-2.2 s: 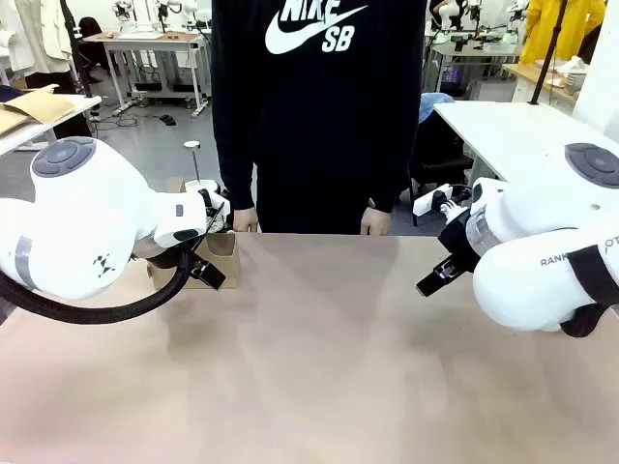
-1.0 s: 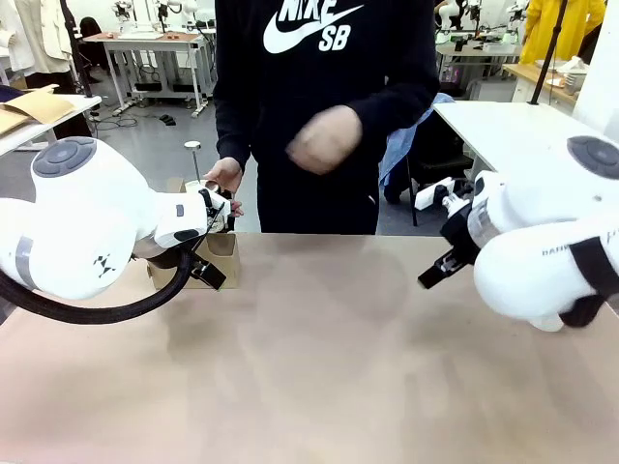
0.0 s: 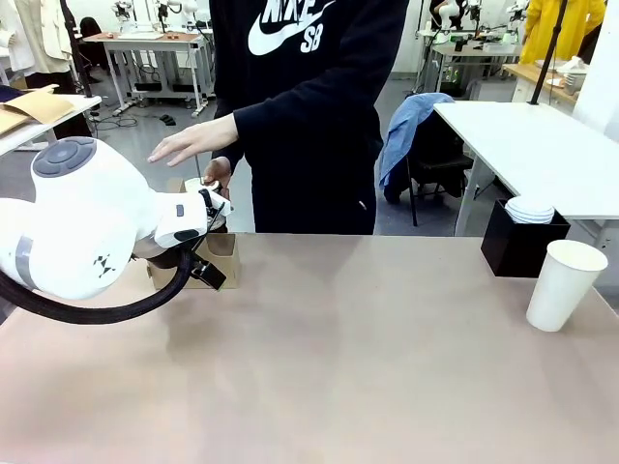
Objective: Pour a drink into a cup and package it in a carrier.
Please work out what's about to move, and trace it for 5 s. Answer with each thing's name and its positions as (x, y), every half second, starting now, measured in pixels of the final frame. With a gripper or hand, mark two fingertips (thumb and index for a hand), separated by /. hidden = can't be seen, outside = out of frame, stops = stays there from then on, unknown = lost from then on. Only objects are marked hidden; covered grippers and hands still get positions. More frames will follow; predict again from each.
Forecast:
glass French press: (205, 218) (205, 218) (205, 218) (205, 218) (205, 218) (205, 214) (207, 194) (208, 173) (215, 147) (229, 141) (257, 131)
white paper cup: (562, 286) (562, 286) (562, 286) (562, 286) (562, 286) (561, 286) (559, 284) (557, 282) (554, 283) (550, 283) (537, 261)
right gripper: outside outside outside outside outside (603, 301)/(591, 267) (587, 296)/(579, 265) (572, 291)/(567, 262) (552, 290)/(557, 266) (542, 289)/(551, 268) (525, 265)/(536, 246)
hand on the left: (206, 180)/(216, 192) (206, 180)/(216, 193) (206, 181)/(216, 193) (207, 182)/(216, 194) (207, 182)/(217, 194) (207, 179)/(216, 191) (204, 158)/(210, 172) (200, 138)/(204, 154) (204, 109)/(209, 125) (218, 100)/(221, 116) (247, 92)/(248, 107)
hand on the right: (179, 148)/(149, 160) (182, 158)/(153, 168) (184, 165)/(157, 174) (184, 163)/(163, 175) (184, 162)/(168, 175) (186, 157)/(175, 172) (193, 141)/(183, 153) (200, 125)/(191, 133) (217, 96)/(205, 104) (229, 89)/(218, 94) (266, 78)/(253, 82)

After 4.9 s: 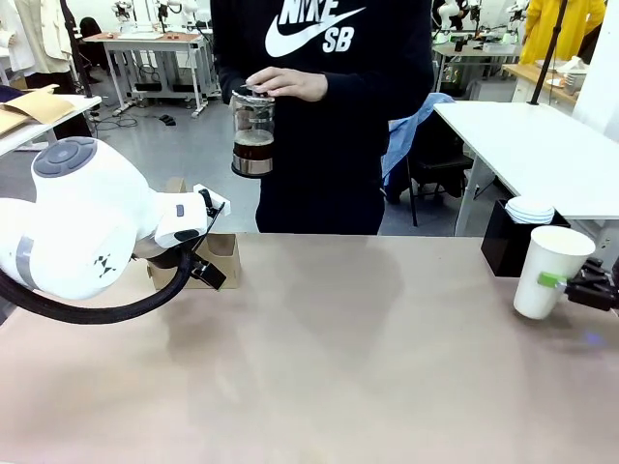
glass French press: (252, 132) (277, 128) (308, 133) (337, 145) (356, 155) (363, 157) (366, 156) (367, 156) (366, 159) (316, 172) (255, 186)
white paper cup: (549, 273) (486, 216) (419, 203) (407, 209) (402, 213) stops
right gripper: (539, 277)/(548, 257) (468, 218)/(485, 202) (399, 202)/(420, 190) (389, 208)/(409, 196) (384, 212)/(404, 199) stops
hand on the left: (242, 92)/(245, 107) (267, 91)/(263, 105) (299, 90)/(292, 111) (334, 105)/(326, 123) (365, 116)/(355, 130) (382, 119)/(372, 133) (388, 120)/(380, 135) (392, 121)/(385, 135) (389, 119)/(375, 138) (333, 131)/(324, 150) (265, 147)/(263, 164)
hand on the right: (259, 78)/(247, 83) (293, 76)/(280, 79) (326, 86)/(315, 90) (349, 99)/(353, 104) (367, 113)/(387, 121) (381, 121)/(404, 134) (387, 124)/(410, 139) (390, 125)/(413, 142) (385, 121)/(408, 136) (330, 130)/(341, 141) (263, 143)/(260, 150)

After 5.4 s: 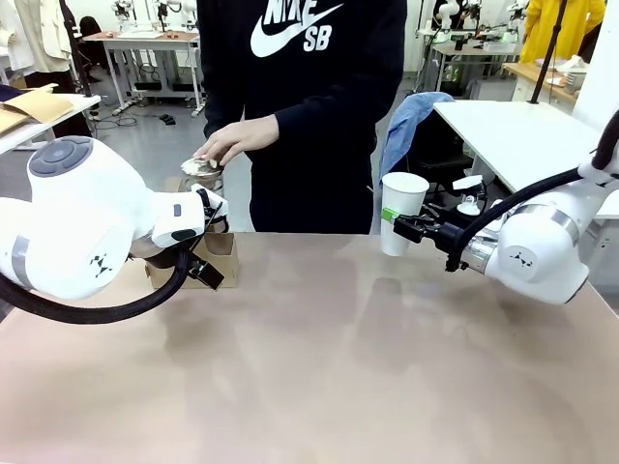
glass French press: (206, 197) (203, 214) stops
white plastic lid: hidden hidden hidden hidden hidden hidden (493, 143) (404, 182) stops
hand on the left: (211, 160)/(215, 175) (205, 176)/(213, 189) (198, 178)/(209, 190) (221, 208)/(221, 219) (259, 230)/(251, 239) (310, 220)/(307, 235) (363, 203)/(365, 236) (385, 201)/(390, 244) (376, 199)/(379, 237) (309, 200)/(313, 218) (213, 219)/(208, 226)
hand on the right: (210, 153)/(194, 157) (200, 168)/(182, 173) (209, 165)/(201, 175) (305, 186)/(308, 197) (422, 199)/(438, 205) (500, 172)/(536, 175) (469, 139)/(508, 158) (383, 170)/(388, 190) (387, 177)/(395, 195) (391, 184)/(414, 202) (364, 222)/(367, 227)

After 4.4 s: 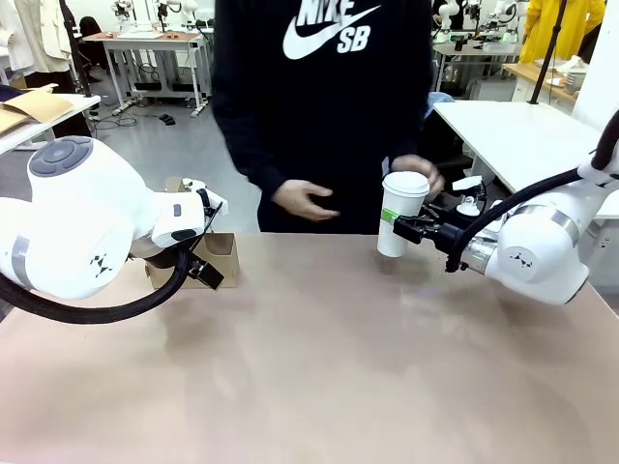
glass French press: (202, 218) (202, 218) (202, 218) (234, 201) (344, 178) (438, 153) (461, 110) (482, 95) (518, 104) (542, 122) (548, 122)
white paper cup: (399, 216) (399, 216) (399, 216) (408, 175) (427, 96) stops
white plastic lid: (406, 183) (406, 183) (406, 183) (415, 136) (434, 40) (439, 36) stops
left gripper: (217, 284)/(174, 273) (217, 284)/(174, 273) (217, 284)/(174, 273) (217, 284)/(174, 273) (217, 284)/(174, 273) (217, 284)/(174, 273) (217, 284)/(174, 273) (213, 273)/(170, 260) (195, 209)/(150, 195) (186, 182)/(139, 174) (199, 193)/(153, 189)
right gripper: (382, 214)/(403, 201) (382, 214)/(403, 201) (382, 214)/(403, 201) (390, 173)/(410, 162) (404, 92)/(424, 88) stops
hand on the left: (332, 192)/(339, 214) (219, 228)/(211, 234) (190, 184)/(196, 195) (229, 160)/(236, 173) (327, 147)/(326, 166) (421, 135)/(419, 155) outside outside outside outside outside
hand on the right: (398, 175)/(426, 196) (365, 219)/(367, 224) (360, 232)/(368, 237) (380, 220)/(381, 228) (388, 198)/(390, 204) outside outside outside outside outside outside

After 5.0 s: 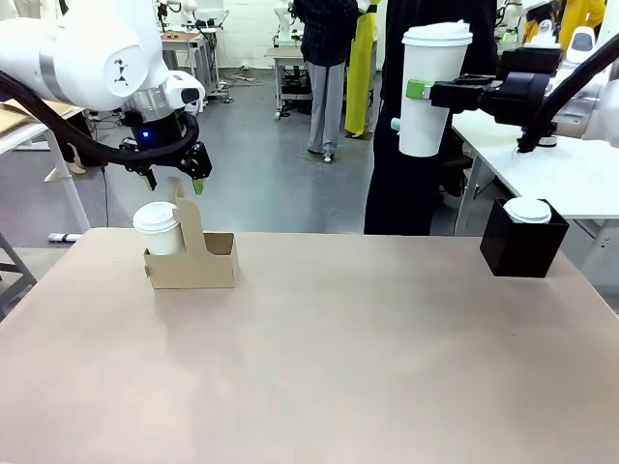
white paper cup: (429, 93) (429, 93) (429, 93) (429, 93) (429, 93) (429, 93) (429, 93) (429, 93) (429, 93) (413, 122) (385, 175)
white plastic lid: (437, 35) (437, 35) (437, 35) (437, 35) (437, 35) (437, 35) (437, 35) (437, 35) (437, 35) (417, 68) (385, 128)
brown cardboard cup carrier: (192, 251) (192, 251) (189, 253) (199, 243) (209, 232) (247, 269) (286, 306) (309, 327) stops
white lidded paper cup: (163, 241) (163, 241) (161, 239) (170, 228) (178, 218) (217, 253) (255, 289) (280, 308) stops
left gripper: (199, 193)/(153, 189) (191, 198)/(168, 197) (183, 200)/(177, 200) (191, 188)/(185, 188) (199, 175)/(193, 175) (244, 213)/(238, 213) (288, 250)/(282, 250) (315, 272)/(309, 272) (319, 267)/(303, 267) (308, 242)/(268, 239) (270, 217)/(218, 211)
right gripper: (406, 89)/(426, 85) (406, 89)/(426, 85) (406, 89)/(426, 85) (406, 88)/(426, 85) (406, 88)/(426, 84) (407, 88)/(426, 84) (407, 88)/(426, 84) (407, 88)/(427, 84) (407, 88)/(427, 84) (393, 121)/(410, 112) (371, 179)/(383, 163)
hand on the left: outside (488, 124)/(483, 140) (425, 175)/(431, 182) (430, 174)/(437, 181) (436, 174)/(443, 180) (438, 174)/(446, 179) (441, 174)/(448, 179) (440, 174)/(448, 179) (437, 175)/(445, 180) (436, 176)/(444, 181) outside

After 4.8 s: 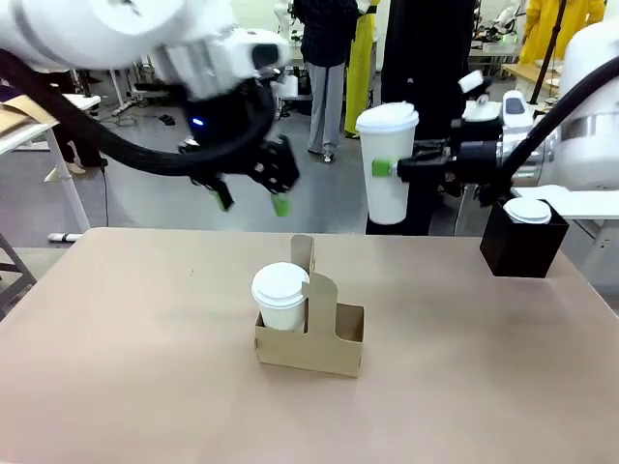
white paper cup: (388, 165) (380, 191) (373, 216) (366, 242) (358, 266) (352, 285) (352, 296) (354, 305) (355, 308) (354, 309) (352, 315)
white plastic lid: (387, 118) (381, 144) (376, 170) (370, 196) (361, 222) (353, 242) (352, 258) (353, 274) (353, 278) (352, 281) (351, 289)
left gripper: (283, 215)/(226, 210) (249, 220)/(205, 213) (214, 226)/(183, 216) (180, 232)/(161, 218) (175, 237)/(161, 226) (172, 241)/(160, 230) stops
right gripper: (372, 168)/(386, 153) (369, 196)/(380, 177) (366, 223)/(374, 202) (363, 250)/(368, 226) (355, 276)/(357, 249) (349, 293)/(350, 265) (348, 309)/(350, 280) (351, 323)/(349, 290) (358, 324)/(350, 283) (375, 311)/(361, 270) (390, 305)/(373, 273)

